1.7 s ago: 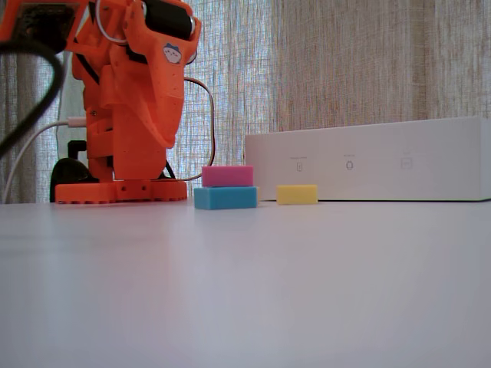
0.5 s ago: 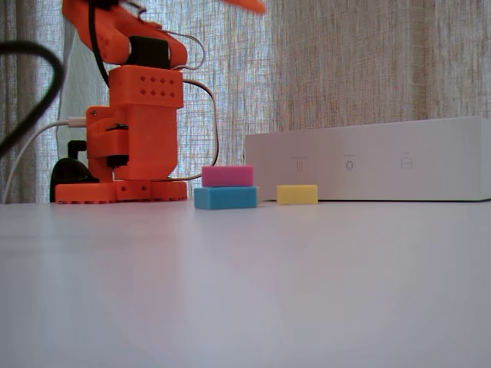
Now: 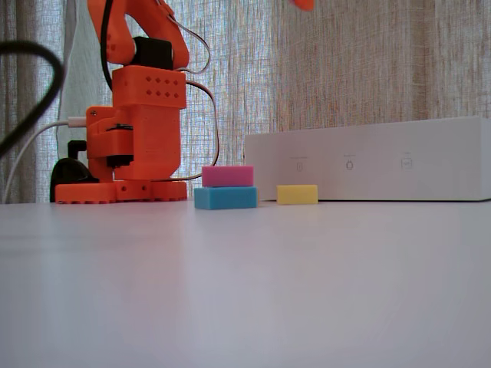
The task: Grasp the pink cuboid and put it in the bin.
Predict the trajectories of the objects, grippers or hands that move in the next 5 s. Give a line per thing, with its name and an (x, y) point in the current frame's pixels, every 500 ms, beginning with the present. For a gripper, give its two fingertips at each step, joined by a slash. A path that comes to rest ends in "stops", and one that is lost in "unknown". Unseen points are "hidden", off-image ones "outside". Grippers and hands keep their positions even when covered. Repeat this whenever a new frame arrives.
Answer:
pink cuboid: (228, 176) (228, 176) (228, 176) (228, 176) (228, 176) (228, 176) (227, 176) (229, 153) hidden (351, 107) hidden
orange gripper: (310, 9)/(303, 8) (263, 94)/(259, 92) (234, 152)/(231, 148) (230, 165)/(227, 164) (229, 172)/(226, 172) (230, 181)/(227, 178) (230, 182)/(227, 179) (232, 159)/(228, 157) outside (370, 101)/(338, 118) outside

